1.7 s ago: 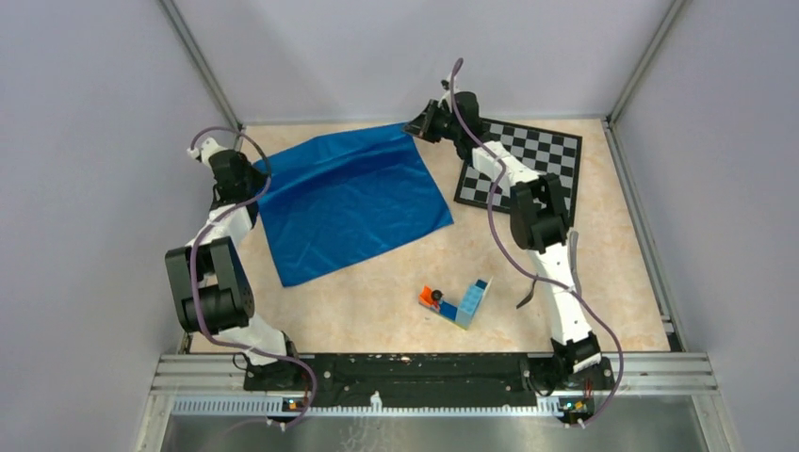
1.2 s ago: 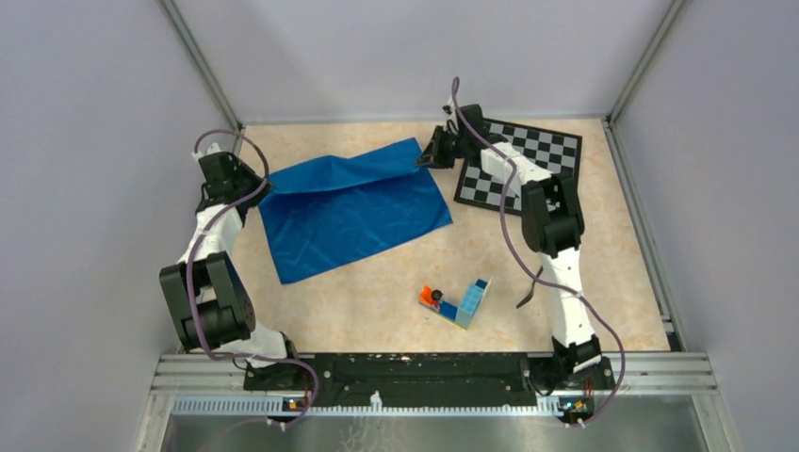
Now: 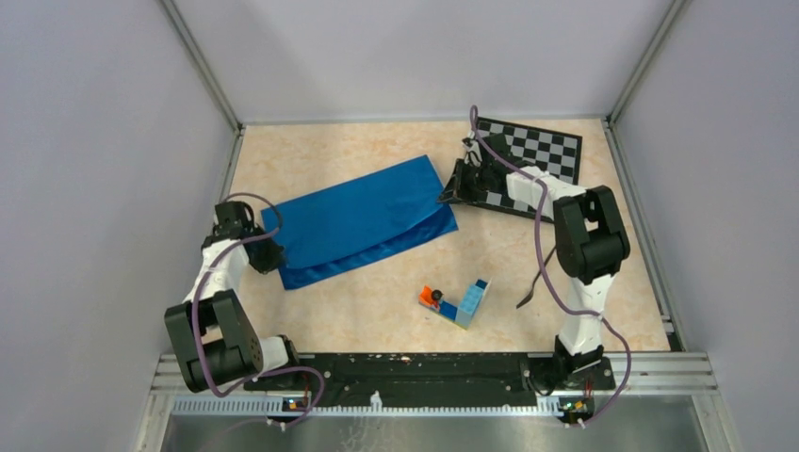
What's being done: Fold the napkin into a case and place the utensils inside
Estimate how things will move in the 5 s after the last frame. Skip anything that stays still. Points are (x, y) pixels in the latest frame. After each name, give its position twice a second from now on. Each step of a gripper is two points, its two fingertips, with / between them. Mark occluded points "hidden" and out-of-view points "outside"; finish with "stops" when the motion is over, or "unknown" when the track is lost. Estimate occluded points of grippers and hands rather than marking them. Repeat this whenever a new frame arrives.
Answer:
robot's left gripper: (286, 261)/(286, 261) (285, 269)/(285, 269) (284, 276)/(284, 276) (289, 285)/(289, 285) (289, 285)/(289, 285) (283, 291)/(292, 279) (282, 263)/(298, 241) (297, 283)/(313, 259) (285, 226)/(301, 203) (273, 225)/(287, 201) (269, 214)/(284, 190)
robot's right gripper: (439, 201)/(439, 201) (441, 204)/(441, 204) (444, 209)/(444, 210) (443, 220)/(444, 220) (444, 220)/(444, 221) (443, 220)/(449, 222) (434, 206)/(451, 208) (434, 220)/(448, 224) (397, 156)/(413, 161) (403, 157)/(414, 166) (409, 146)/(420, 154)

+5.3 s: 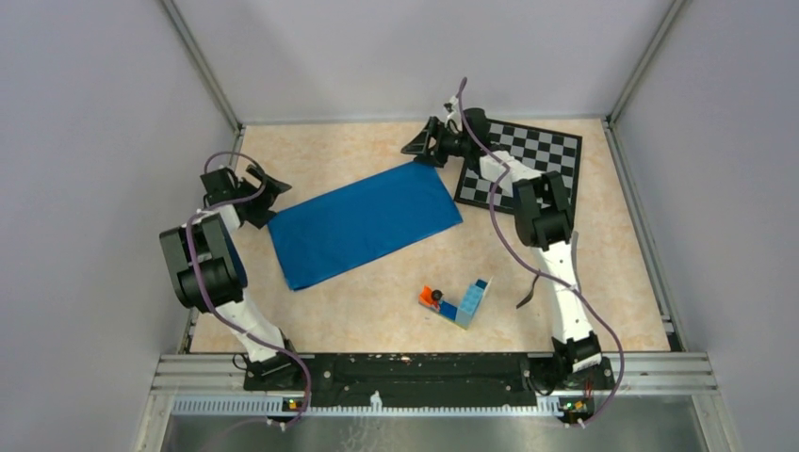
robot's left gripper: (276, 210)/(288, 187) (266, 210)/(280, 187) (276, 204)/(295, 184) (299, 258)/(317, 236) (282, 276)/(301, 251) (273, 257)/(295, 234) (287, 239)/(311, 225) stops
robot's right gripper: (402, 152)/(413, 160) (402, 158)/(413, 166) (399, 172)/(417, 176) (409, 206)/(426, 210) (417, 229)/(434, 231) (429, 214)/(454, 210) (430, 214)/(451, 208) (429, 210)/(448, 205) (434, 204)/(441, 202) (433, 201)/(434, 201) (435, 189)/(436, 189)

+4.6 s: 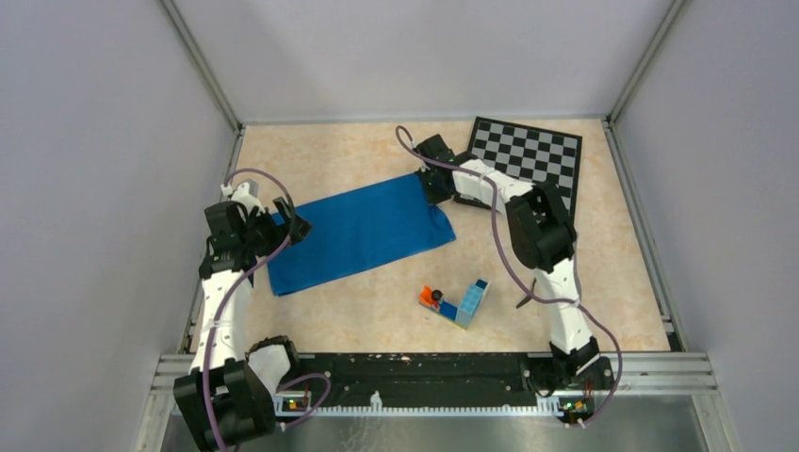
blue cloth napkin: (358, 234) (382, 223) (400, 215) (395, 217) (375, 225) (365, 231) (361, 234) (358, 234) stops
robot's left gripper: (285, 236)/(311, 225) (283, 237)/(309, 225) (284, 237)/(310, 225) (285, 237)/(311, 225) (284, 236)/(311, 225) (282, 237)/(309, 225) (286, 245)/(306, 230) (317, 258)/(323, 253) stops
robot's right gripper: (433, 203)/(433, 203) (442, 180)/(443, 180) (475, 175)/(475, 175) (447, 175)/(447, 175) (379, 203)/(379, 203) (347, 219)/(347, 219) (340, 225)/(340, 225) (337, 223)/(337, 223) (329, 215)/(330, 215) (327, 228)/(328, 228) (321, 222)/(322, 222)

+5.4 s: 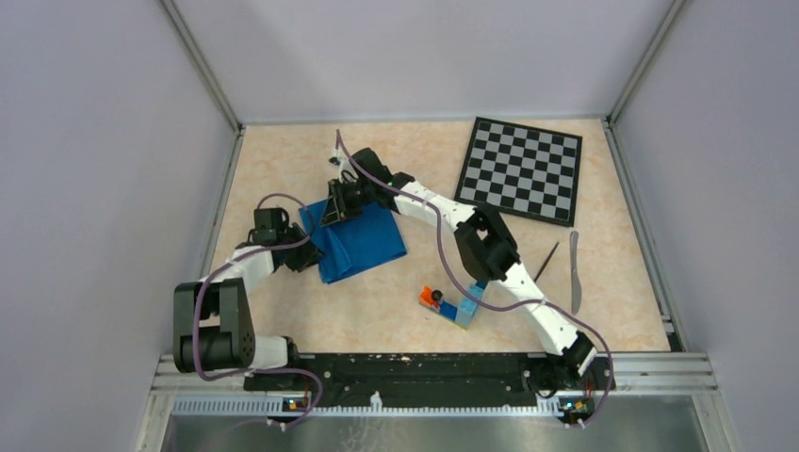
blue cloth napkin: (352, 237) (350, 237) (349, 237) (347, 237) (348, 236) (348, 235) (356, 232) (378, 224) stops
robot's left gripper: (317, 260)/(323, 255) (297, 261)/(312, 247) (333, 255)/(348, 246) (362, 225)/(369, 222) (346, 221)/(352, 220) (269, 193)/(288, 186) (319, 239)/(334, 231) (329, 231)/(346, 222) (375, 224)/(383, 220) (362, 247)/(375, 241) (333, 253)/(349, 240)
robot's right gripper: (320, 226)/(324, 226) (327, 234)/(340, 234) (379, 226)/(389, 228) (390, 240)/(391, 240) (391, 241)/(391, 241) (392, 238)/(393, 238) (384, 253)/(385, 253) (417, 189)/(422, 188) (413, 230)/(416, 230) (406, 212)/(411, 211) (425, 236)/(444, 241)

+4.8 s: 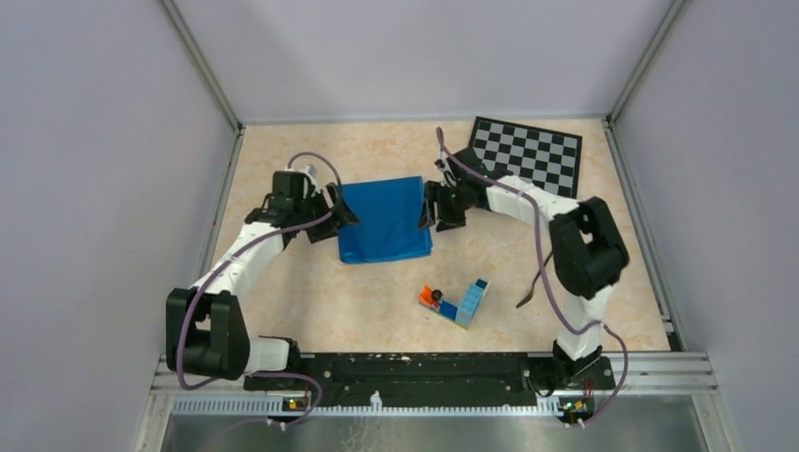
robot's left gripper: (338, 233)/(359, 222) (343, 263)/(353, 252) (344, 259)/(352, 251) (343, 259)/(351, 252) (341, 264)/(351, 254) (340, 267)/(349, 258) (335, 258)/(350, 246) (338, 261)/(349, 251) (337, 261)/(350, 251) (340, 258)/(347, 252) (344, 255)/(344, 255)
robot's right gripper: (419, 228)/(436, 229) (423, 245)/(436, 252) (421, 247)/(431, 255) (421, 247)/(427, 253) stops

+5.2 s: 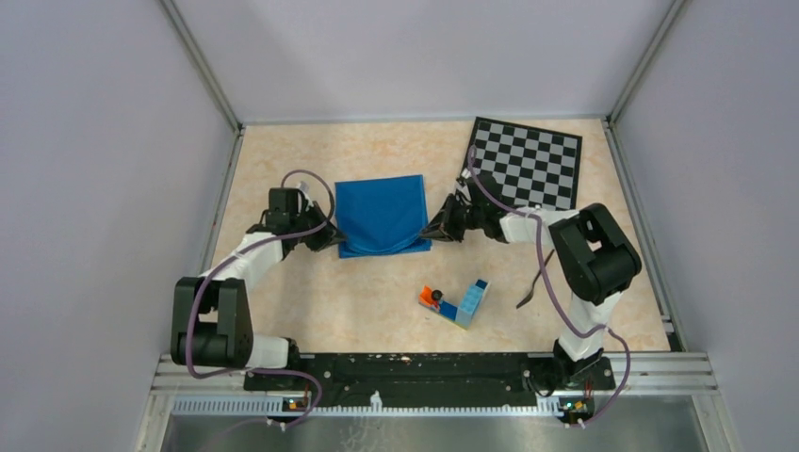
blue cloth napkin: (382, 216) (382, 214) (382, 207) (379, 192) (377, 186) (379, 196) (379, 208) (378, 213) stops
robot's left gripper: (346, 237)/(346, 237) (348, 246)/(348, 246) (342, 186)/(342, 186) (338, 139)/(338, 139) (338, 107)/(338, 107) (343, 160)/(343, 160) (349, 228)/(349, 228) (347, 242)/(347, 242) (348, 255)/(348, 255) (341, 261)/(349, 255) (351, 246)/(358, 240)
robot's right gripper: (421, 234)/(421, 234) (421, 221)/(421, 221) (415, 178)/(415, 179) (407, 130)/(408, 131) (408, 107)/(409, 107) (417, 163)/(417, 164) (421, 207)/(422, 207) (423, 217)/(423, 217) (424, 226)/(425, 226) (428, 234)/(431, 236) (423, 221)/(432, 223)

